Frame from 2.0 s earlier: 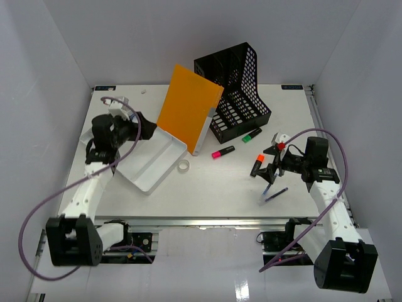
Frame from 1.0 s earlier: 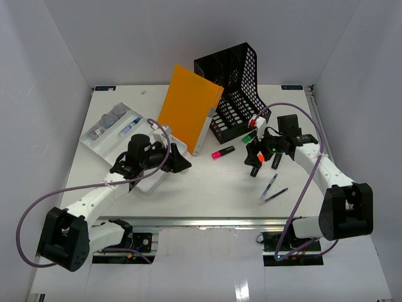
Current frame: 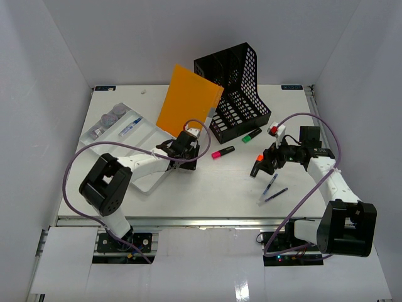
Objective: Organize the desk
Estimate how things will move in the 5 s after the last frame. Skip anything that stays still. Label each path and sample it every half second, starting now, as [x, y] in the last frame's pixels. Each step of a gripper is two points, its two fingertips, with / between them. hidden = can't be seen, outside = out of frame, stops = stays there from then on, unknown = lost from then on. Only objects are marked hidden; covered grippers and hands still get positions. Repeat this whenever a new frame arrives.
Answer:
robot's left gripper: [186, 163]/[195, 165] [189, 166]/[190, 167] [194, 153]/[195, 153] [151, 119]/[152, 119] [147, 130]/[148, 130] [141, 129]/[144, 129] [137, 128]/[154, 125] [156, 139]/[170, 139] [155, 136]/[169, 136] [163, 136]/[175, 137] [193, 158]/[202, 160]
robot's right gripper: [256, 166]/[266, 152] [255, 165]/[265, 152] [255, 165]/[265, 152] [255, 166]/[265, 152] [255, 166]/[265, 152] [255, 166]/[265, 152] [256, 165]/[266, 151] [271, 159]/[289, 154] [273, 157]/[288, 157] [274, 159]/[284, 159] [274, 157]/[280, 157]

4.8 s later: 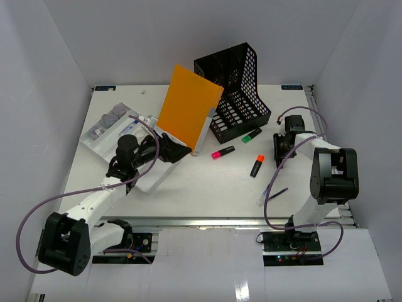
blue-capped highlighter: [278, 158] [268, 149] [254, 151] [246, 158] [241, 158] [232, 154] [207, 144] [167, 143] [145, 145] [148, 148] hidden
robot's left gripper: [181, 145]/[191, 149] [208, 159]/[216, 159] [230, 150]/[237, 147] [234, 151]/[239, 148] [237, 151]/[240, 150] [234, 154]/[236, 153] [206, 137]/[209, 138] [153, 136]/[157, 136] [142, 142]/[147, 144] [138, 142]/[154, 146] [154, 142]/[173, 146]
robot's right gripper: [275, 158]/[281, 158] [266, 152]/[271, 151] [247, 156]/[250, 152] [239, 160]/[242, 156] [234, 158]/[236, 154] [228, 163]/[235, 150] [242, 168]/[247, 149] [246, 168]/[252, 150] [249, 166]/[255, 149] [250, 166]/[257, 150] [251, 161]/[254, 142]

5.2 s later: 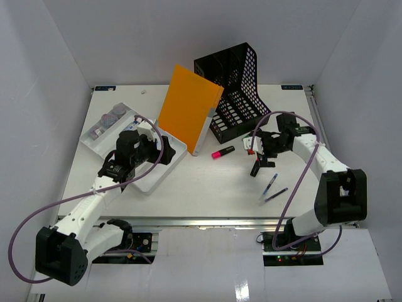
green-capped highlighter: [252, 135] [252, 135] [252, 135] [251, 137] [252, 140] [255, 143] [244, 134] [240, 147] [235, 147] [228, 146] [211, 145]
robot's left gripper: [156, 146]/[174, 151] [155, 140]/[173, 146] [152, 139]/[171, 144] [153, 138]/[171, 144] [159, 140]/[176, 148] [179, 150]/[187, 161] [211, 153]/[219, 157] [222, 140]/[230, 140] [225, 140]/[232, 138] [228, 138]/[230, 137] [219, 145]/[222, 145]
robot's right gripper: [256, 164]/[253, 144] [255, 145]/[251, 131] [254, 145]/[250, 134] [253, 144]/[250, 136] [255, 147]/[252, 138] [251, 147]/[250, 142] [236, 136]/[237, 131] [235, 149]/[237, 144] [228, 146]/[230, 141] [226, 145]/[229, 140] [226, 156]/[235, 138]

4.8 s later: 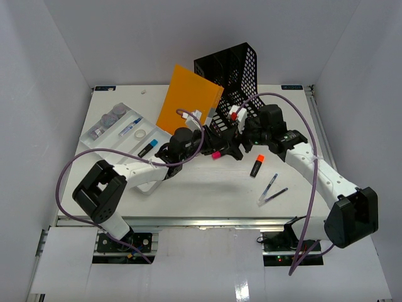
green-capped highlighter: [223, 146] [186, 143] [149, 140] [152, 148] [154, 154] stops
orange-capped highlighter: [257, 165] [257, 165] [257, 165] [257, 165] [257, 165] [257, 165] [260, 165] [254, 164] [244, 157] [239, 155] [238, 150]
robot's left gripper: [226, 142]/[228, 142] [186, 132]/[190, 132] [147, 131]/[152, 132] [140, 138]/[155, 143] [147, 135]/[167, 137] [169, 158]/[183, 157] [174, 161]/[184, 160] [194, 172]/[202, 173] [220, 167]/[229, 167] [234, 153]/[243, 153] [236, 154]/[243, 153]
robot's right gripper: [224, 151]/[232, 136] [240, 159]/[250, 141] [246, 164]/[255, 148] [246, 170]/[253, 152] [248, 163]/[256, 149] [248, 164]/[265, 158] [253, 163]/[265, 162] [250, 161]/[256, 161] [238, 151]/[242, 150] [234, 150]/[237, 150] [231, 142]/[235, 142]

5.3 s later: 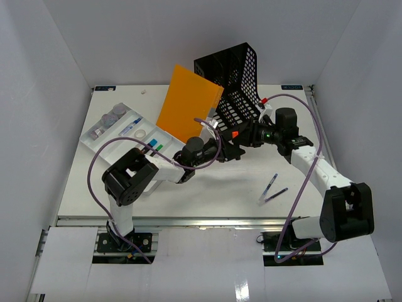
orange-capped highlighter: [237, 146] [209, 150] [163, 156] [151, 156] [148, 154] stops
pink-capped highlighter: hidden hidden [223, 152] [223, 152] [223, 152] [223, 152] [223, 152] [224, 157] [225, 163] [232, 152] [229, 145]
robot's left gripper: [241, 150]/[244, 150] [231, 157]/[233, 158] [185, 148]/[188, 148] [145, 146]/[148, 147] [138, 146]/[153, 151] [146, 142]/[166, 144] [144, 145]/[163, 148] [152, 146]/[169, 151] [183, 168]/[191, 174] [212, 160]/[223, 163] [225, 145]/[236, 147]
robot's right gripper: [232, 140]/[236, 140] [232, 142]/[244, 136] [249, 159]/[255, 147] [252, 161]/[257, 147] [251, 167]/[254, 149] [234, 181]/[226, 161] [224, 165]/[218, 149] [223, 162]/[221, 154] [223, 169]/[223, 163] [226, 148]/[229, 145] [223, 139]/[226, 137]

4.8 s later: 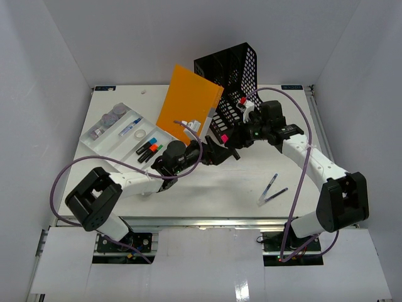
pink-capped highlighter: [231, 147] [228, 143] [227, 144] [196, 140] [145, 145] [142, 147] hidden hidden hidden hidden [141, 147]
blue and clear pen: [268, 187] [268, 187] [268, 187] [268, 187] [268, 187] [268, 187] [268, 187] [268, 187] [268, 187] [263, 182] [231, 156]
robot's left gripper: [222, 149]/[233, 151] [226, 146]/[236, 147] [233, 147]/[235, 148] [214, 147]/[216, 148] [148, 142]/[151, 143] [137, 146]/[149, 151] [141, 136]/[161, 142] [162, 147]/[178, 156] [162, 145]/[178, 155] [162, 144]/[178, 154] [146, 138]/[166, 146]
robot's right gripper: [225, 144]/[229, 142] [221, 138]/[225, 136] [223, 139]/[227, 137] [240, 148]/[247, 135] [254, 159]/[261, 143] [255, 159]/[262, 143] [256, 177]/[259, 157] [271, 191]/[265, 171] [268, 190]/[262, 182] [265, 185]/[264, 184] [235, 160]/[235, 158]

